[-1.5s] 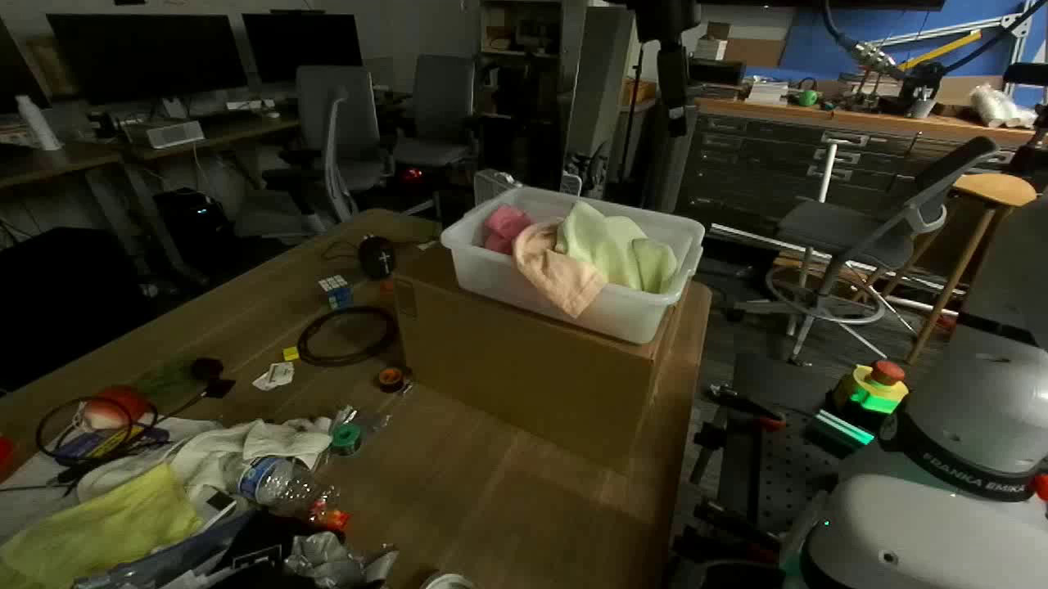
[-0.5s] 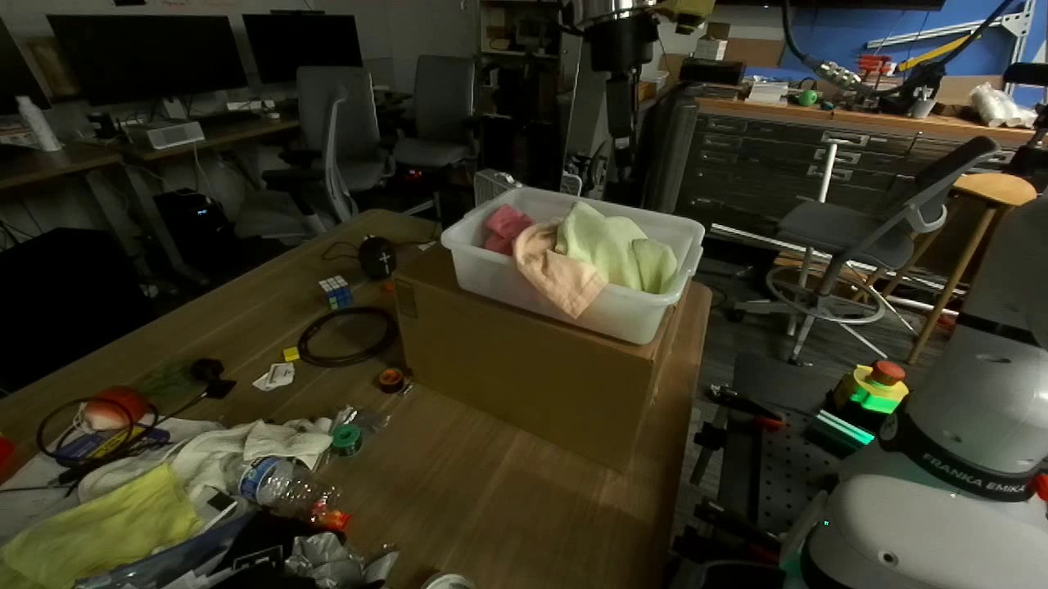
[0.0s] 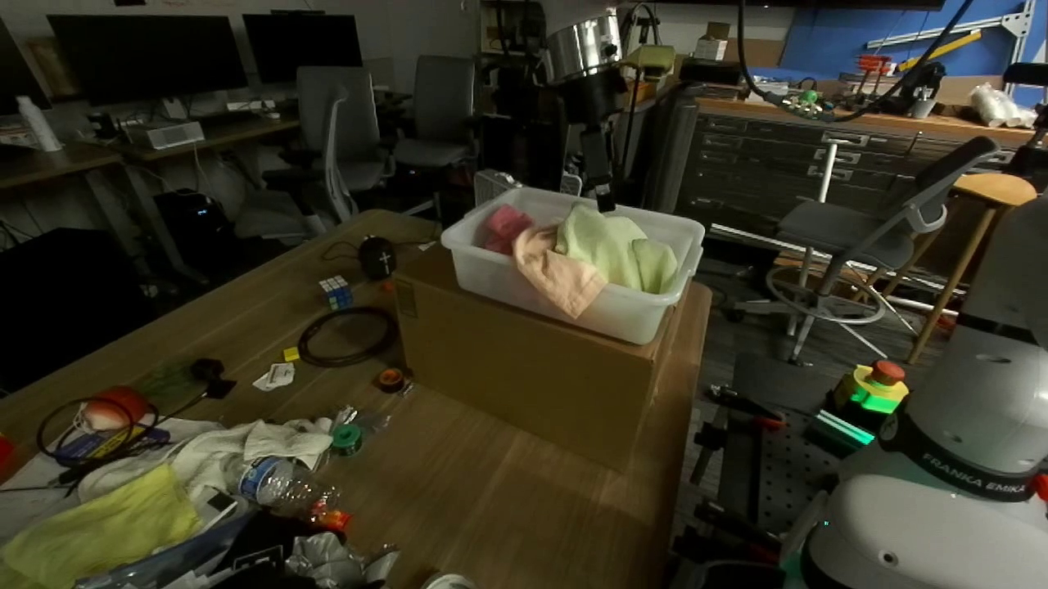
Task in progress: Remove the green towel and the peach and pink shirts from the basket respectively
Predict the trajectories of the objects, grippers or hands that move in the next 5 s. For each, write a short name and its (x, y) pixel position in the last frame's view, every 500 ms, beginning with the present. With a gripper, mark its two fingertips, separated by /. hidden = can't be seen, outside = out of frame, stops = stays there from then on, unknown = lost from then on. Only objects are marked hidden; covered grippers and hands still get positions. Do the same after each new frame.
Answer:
light green towel: (616, 252) (616, 254) (617, 256) (618, 255) (620, 253) (615, 234) (593, 198) (569, 167) (548, 184) (527, 201) (517, 227)
gripper: (614, 196)/(609, 210) (600, 214)/(590, 231) (595, 224)/(582, 243) (600, 242)/(591, 254) (601, 247)/(600, 249) (587, 202)/(585, 204) (569, 131)/(567, 132) (544, 97)/(542, 100) (503, 102)/(502, 106) (485, 127)/(485, 133) (470, 135)/(470, 141)

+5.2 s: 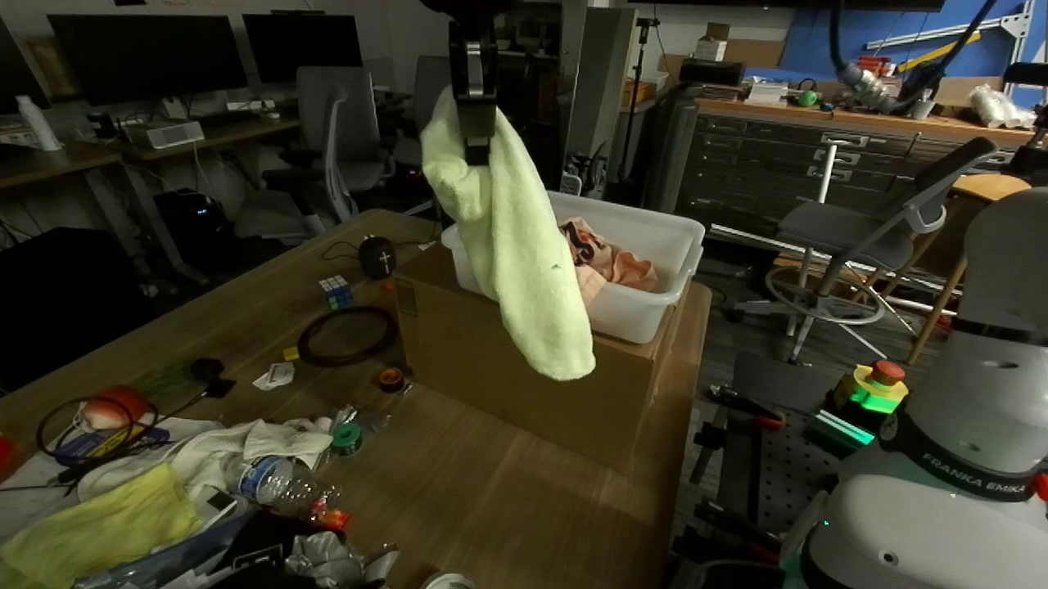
light green towel: (514, 239) (503, 352) (491, 466) (488, 496) stops
peach shirt: (575, 267) (575, 267) (575, 267) (575, 267) (575, 267) (575, 268) (579, 271) (581, 272) (572, 261) (551, 231) (518, 182)
gripper: (476, 146)/(477, 156) (499, 135)/(508, 179) (545, 127)/(545, 174) (573, 164)/(561, 189) (571, 197)/(552, 211) (572, 228)/(548, 243) (580, 248)/(554, 267) (578, 256)/(560, 269) (566, 257)/(563, 260) (545, 200)/(541, 201) (515, 117)/(511, 117)

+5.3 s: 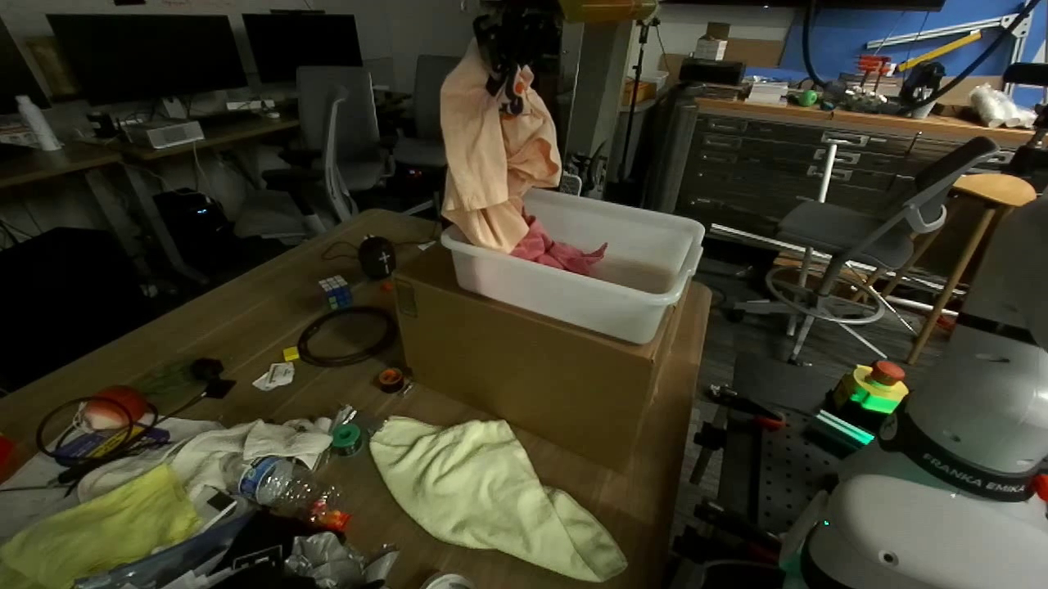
peach shirt: (496, 149) (478, 205) (461, 261) (492, 369) (530, 486) (540, 517) stops
gripper: (499, 90)/(493, 91) (462, 111)/(457, 114) (456, 178)/(454, 183) (521, 216)/(524, 221) (555, 209)/(581, 240) (548, 161)/(560, 202) (566, 143)/(555, 170) (546, 175)/(522, 194) (538, 200)/(512, 219) (543, 218)/(519, 238) (549, 225)/(527, 245)

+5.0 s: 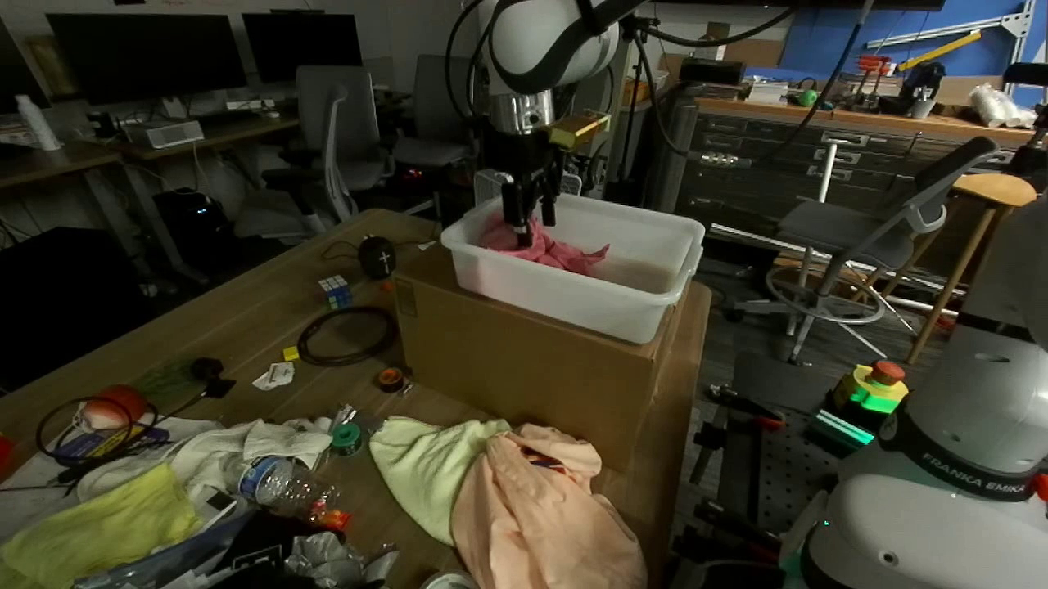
pink shirt: (529, 247) (530, 248) (530, 249) (530, 250) (528, 248) (520, 240) (502, 184) (473, 126) (444, 158) (446, 222) (490, 347)
gripper: (549, 225)/(527, 245) (546, 230)/(530, 251) (545, 238)/(532, 260) (542, 248)/(533, 264) (536, 255)/(534, 259) (527, 233)/(525, 235) (511, 166)/(508, 168) (492, 108)/(488, 109) (461, 135)/(458, 138) (453, 193)/(453, 199) (491, 234)/(504, 250)

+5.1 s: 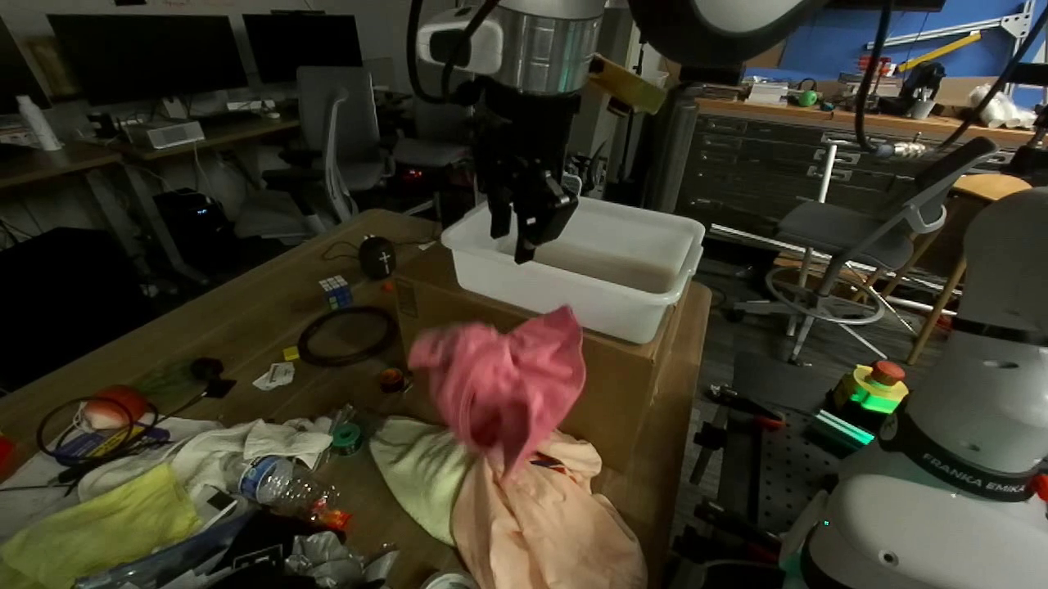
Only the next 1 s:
pink shirt: (504, 384) (501, 492) (499, 492)
gripper: (498, 233)/(520, 256) (512, 199)/(559, 239) (573, 162)/(596, 200)

